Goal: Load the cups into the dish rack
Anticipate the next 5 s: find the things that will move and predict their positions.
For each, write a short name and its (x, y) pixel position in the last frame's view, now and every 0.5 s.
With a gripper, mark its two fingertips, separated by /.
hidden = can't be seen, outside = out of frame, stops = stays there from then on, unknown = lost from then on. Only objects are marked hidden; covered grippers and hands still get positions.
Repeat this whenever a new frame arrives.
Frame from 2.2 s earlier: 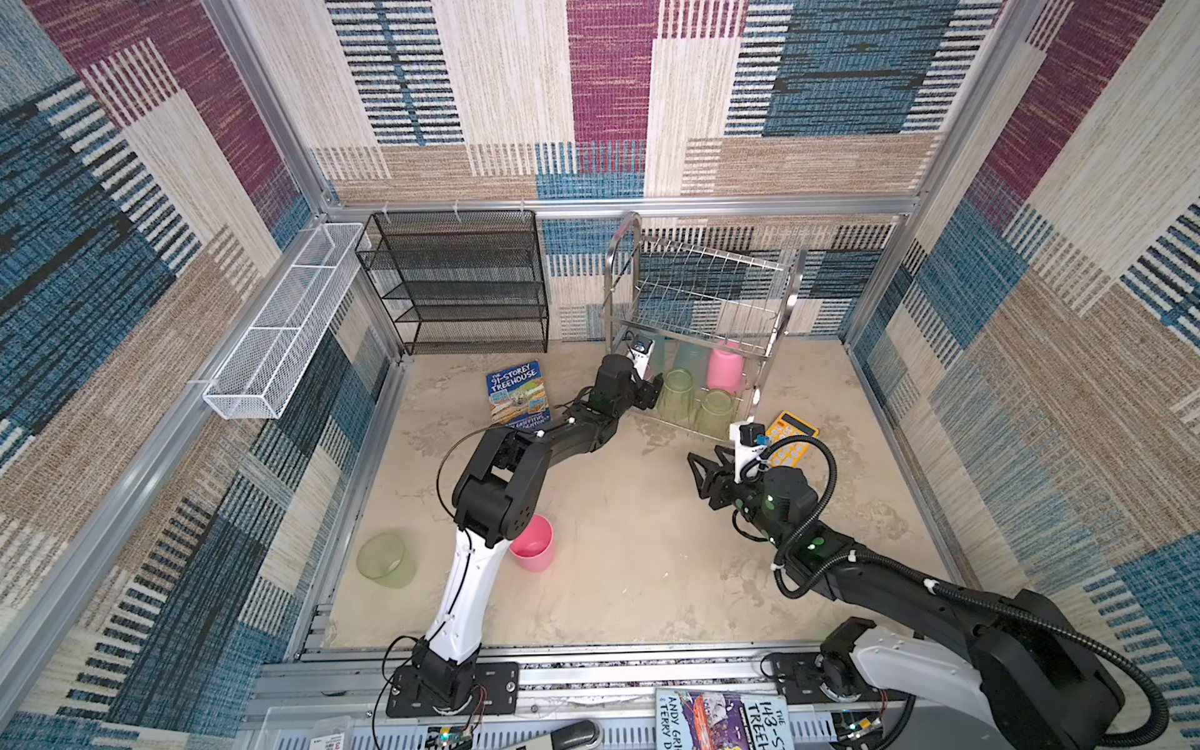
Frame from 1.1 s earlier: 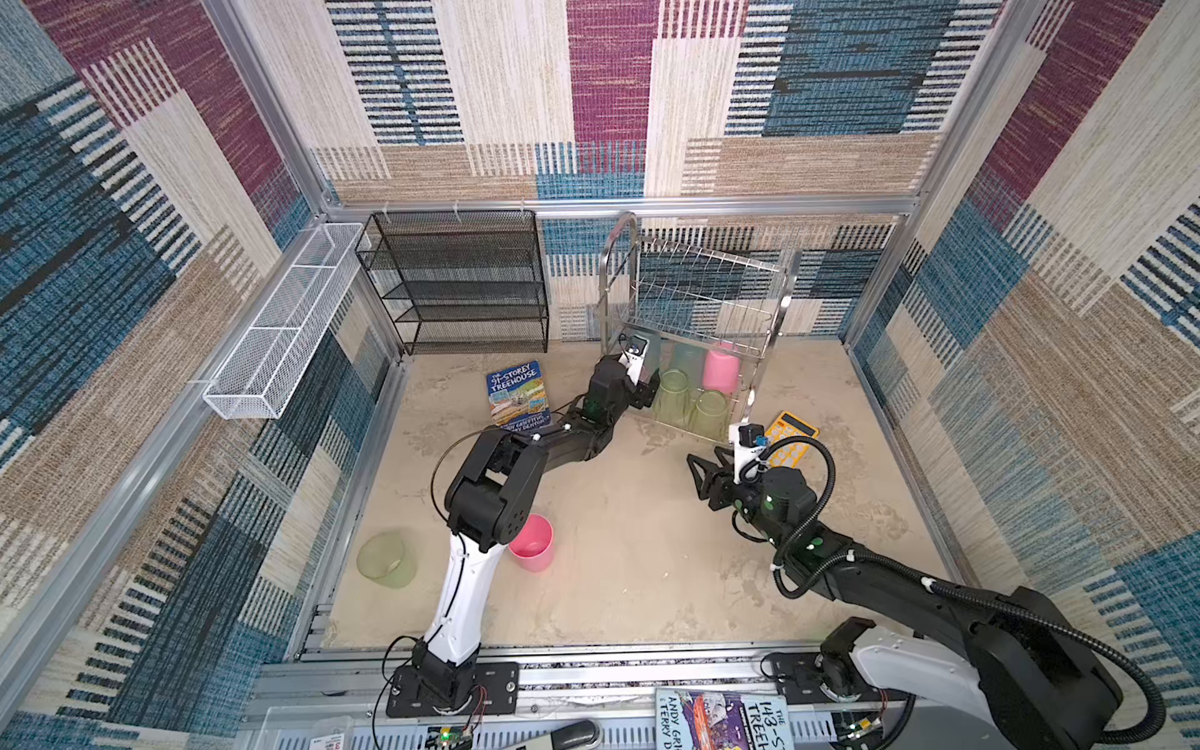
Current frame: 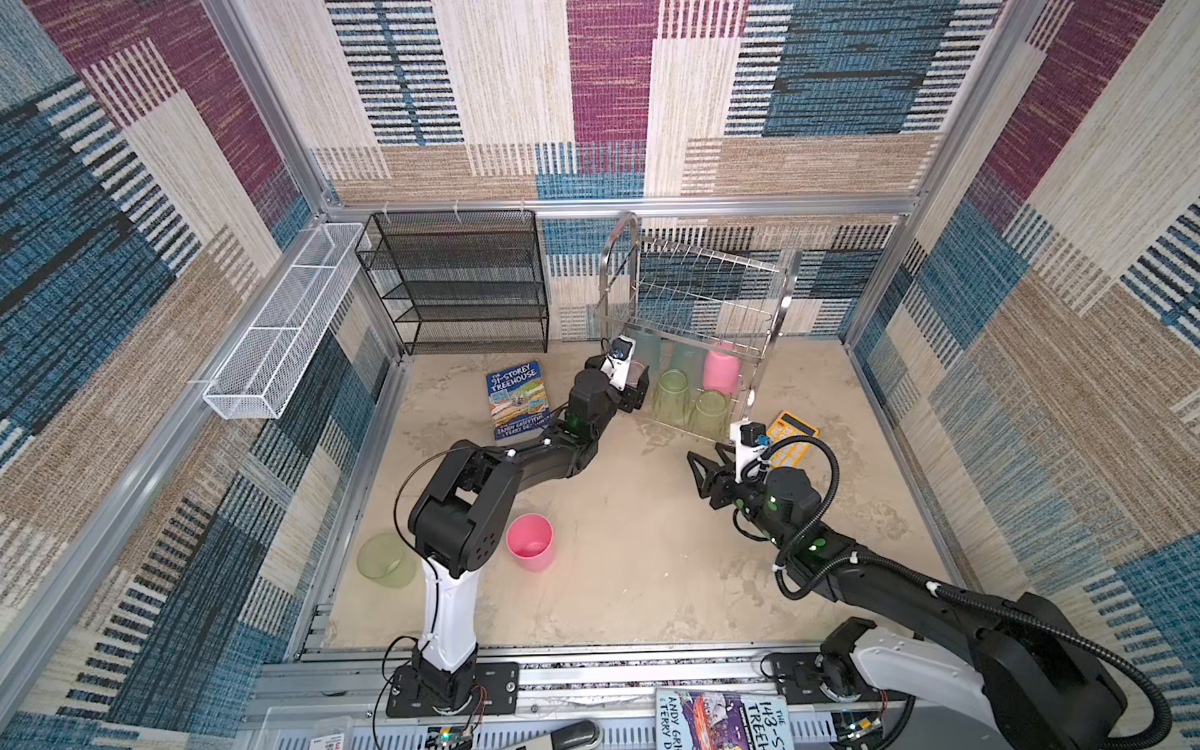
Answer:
opaque pink cup: (531, 542) (531, 542) (531, 542) (531, 542) (531, 542) (531, 542) (531, 542) (531, 542) (532, 534) (566, 510) (589, 478)
robot's left gripper: (613, 354)/(648, 368) (590, 374)/(626, 386) (537, 438)/(576, 444) (491, 480)/(532, 478) (477, 497)/(512, 484) (489, 514)/(514, 505) (490, 540)/(514, 534) (500, 549)/(514, 545) (510, 540)/(512, 539) (544, 518)/(546, 517) (569, 490)/(571, 488)
robot's right gripper: (689, 455)/(716, 446) (692, 451)/(719, 443) (670, 467)/(695, 457) (604, 505)/(625, 484) (551, 531)/(572, 509) (584, 519)/(607, 503) (601, 514)/(624, 500) (608, 513)/(631, 499) (613, 508)/(636, 495) (611, 497)/(636, 486) (621, 432)/(649, 434)

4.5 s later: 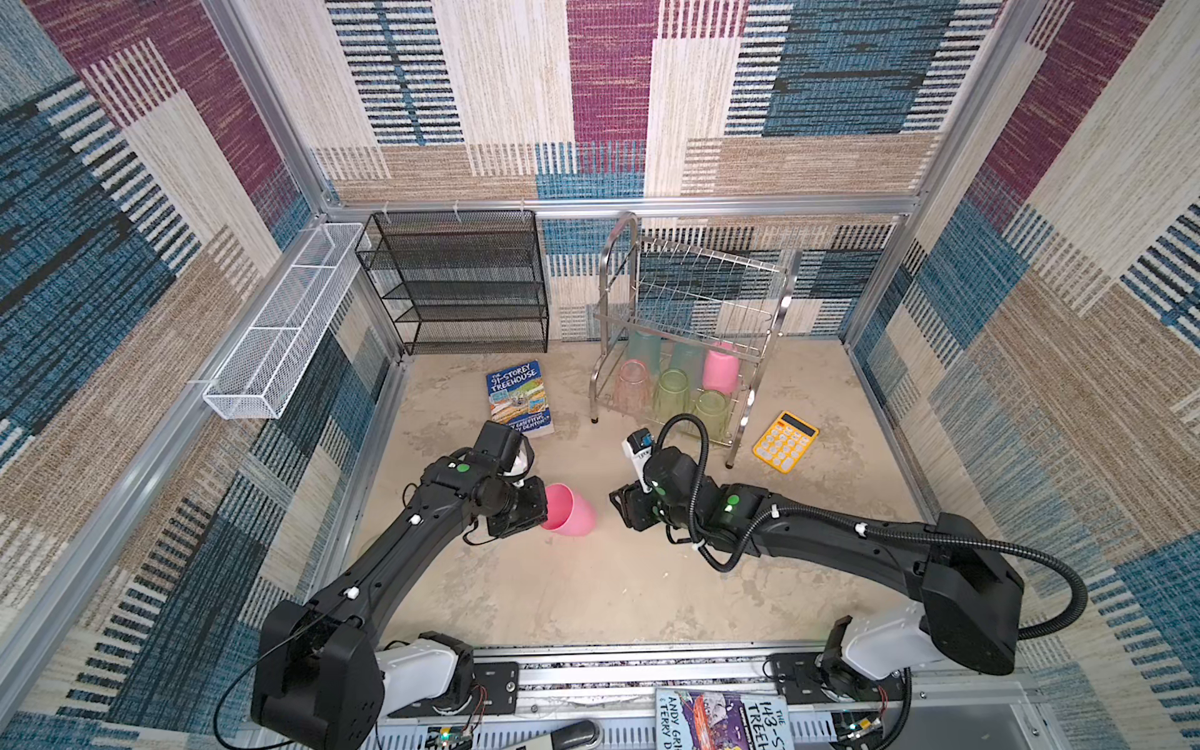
opaque pink cup: (566, 510) (589, 478) (593, 427) (593, 405) (592, 402) (596, 398) (605, 395) (606, 391) (618, 364) (643, 312) (681, 278)
robot's left gripper: (544, 518)/(546, 517) (569, 490)/(571, 488) (580, 444)/(581, 443) (583, 425)/(583, 423) (584, 421)/(584, 420) (589, 414)/(589, 412) (599, 411)/(599, 409) (594, 426)/(596, 415) (576, 438)/(587, 421) (566, 420)/(596, 405) (571, 403)/(611, 405)
robot's right gripper: (611, 497)/(636, 486) (621, 432)/(649, 434) (642, 395)/(659, 415) (619, 376)/(629, 408) (607, 370)/(615, 402) (602, 367)/(608, 398) (608, 368)/(612, 393) (609, 363)/(618, 386) (612, 342)/(635, 356) (629, 277)/(668, 282) (663, 260)/(705, 264)

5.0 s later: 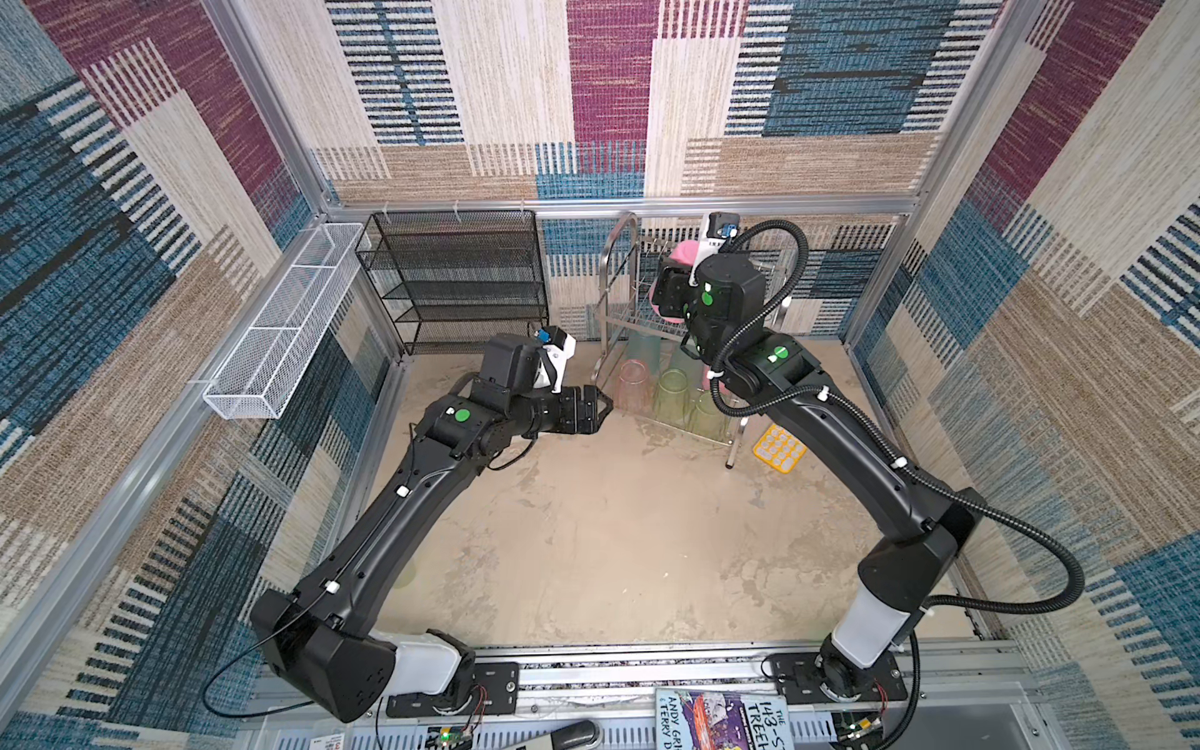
opaque pink cup: (681, 277) (703, 277) hidden hidden (731, 304) stops
robot's left gripper: (571, 403)/(611, 405) (570, 422)/(608, 435) (572, 424)/(609, 438) (571, 424)/(609, 438) (569, 422)/(607, 436) (567, 421)/(607, 436) (557, 418)/(600, 432) (530, 418)/(573, 428) (462, 474)/(508, 471) (406, 513)/(448, 492) (392, 541)/(426, 517)
robot's right gripper: (663, 260)/(705, 264) (684, 258)/(724, 262) (709, 264)/(748, 270) (725, 281)/(762, 288) (726, 281)/(767, 290) (722, 269)/(771, 277) (745, 240)/(800, 250) (740, 294)/(797, 293) (637, 413)/(677, 383) (568, 516)/(594, 476) (550, 535)/(574, 494)

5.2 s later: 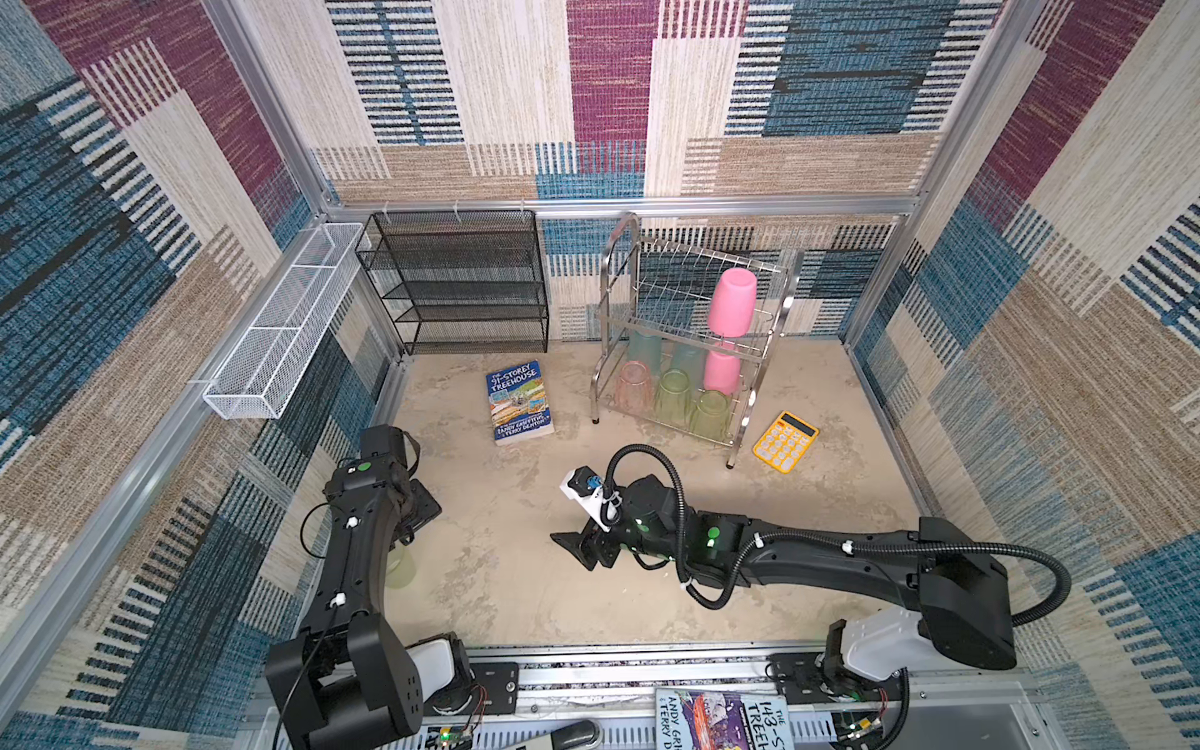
translucent green cup: (386, 559) (386, 559) (389, 557) (401, 547) (422, 532) (461, 510) (500, 490) (539, 465) (579, 439) (606, 418) (620, 405)
robot's left gripper: (392, 540)/(424, 517) (392, 545)/(415, 529) (404, 542)/(409, 538) (411, 535)/(414, 533) (441, 521)/(444, 519) (471, 515)/(475, 514) (509, 497)/(512, 496) (550, 458)/(553, 457) (585, 427)/(587, 425) (602, 403)/(603, 401) (608, 391)/(609, 389)
robot's right gripper: (553, 536)/(577, 497) (561, 537)/(586, 499) (564, 535)/(590, 497) (566, 530)/(593, 493) (578, 520)/(606, 488) (595, 506)/(626, 482) (602, 505)/(634, 485) (621, 477)/(654, 472) (636, 435)/(657, 451) (652, 405)/(653, 434) (649, 385)/(643, 417)

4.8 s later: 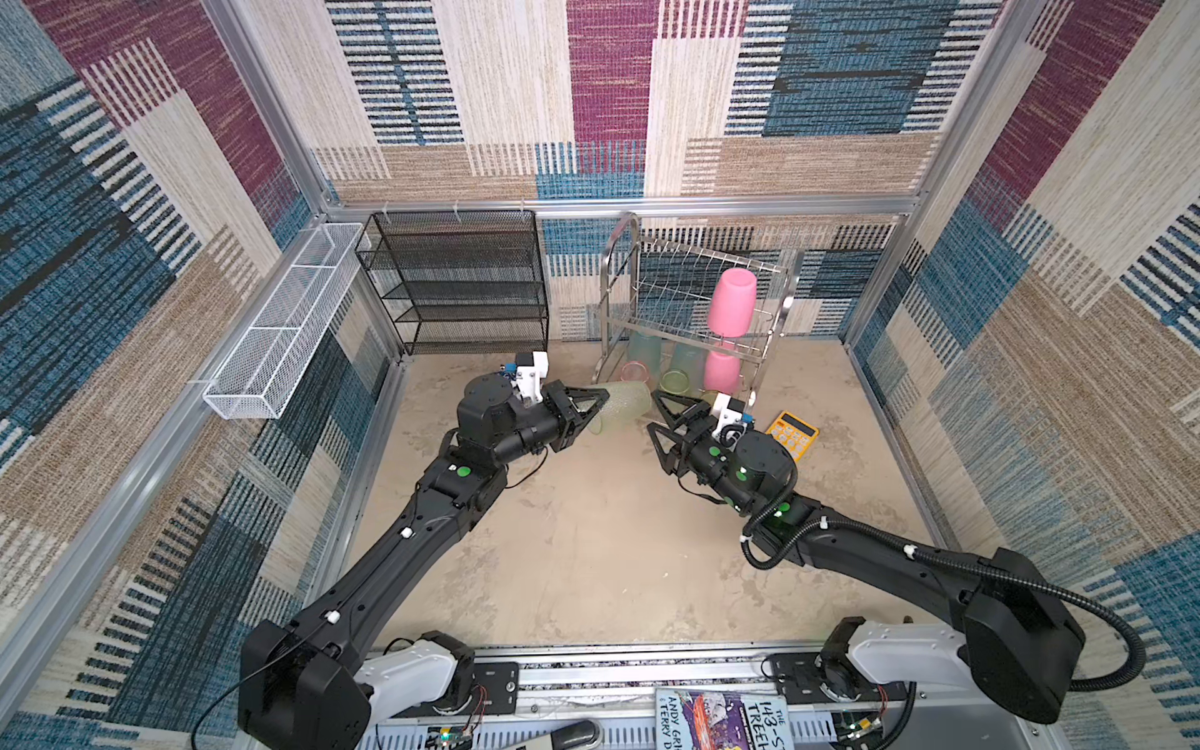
translucent green cup: (619, 407) (622, 402) (624, 398) (631, 374) (639, 320) (640, 281) (640, 264) (654, 274) (658, 281) stops
robot's left gripper: (606, 395)/(607, 393) (612, 386)/(613, 384) (616, 385)/(617, 383) (604, 396)/(609, 378) (574, 406)/(597, 380) (553, 412)/(591, 400) (550, 421)/(590, 416) stops
robot's right gripper: (653, 394)/(648, 425) (642, 373)/(635, 404) (638, 369)/(635, 395) (648, 356)/(654, 378) (624, 295)/(654, 305) (608, 254)/(648, 251) (627, 239)/(665, 234) (636, 249)/(672, 244) (639, 259)/(672, 254) stops

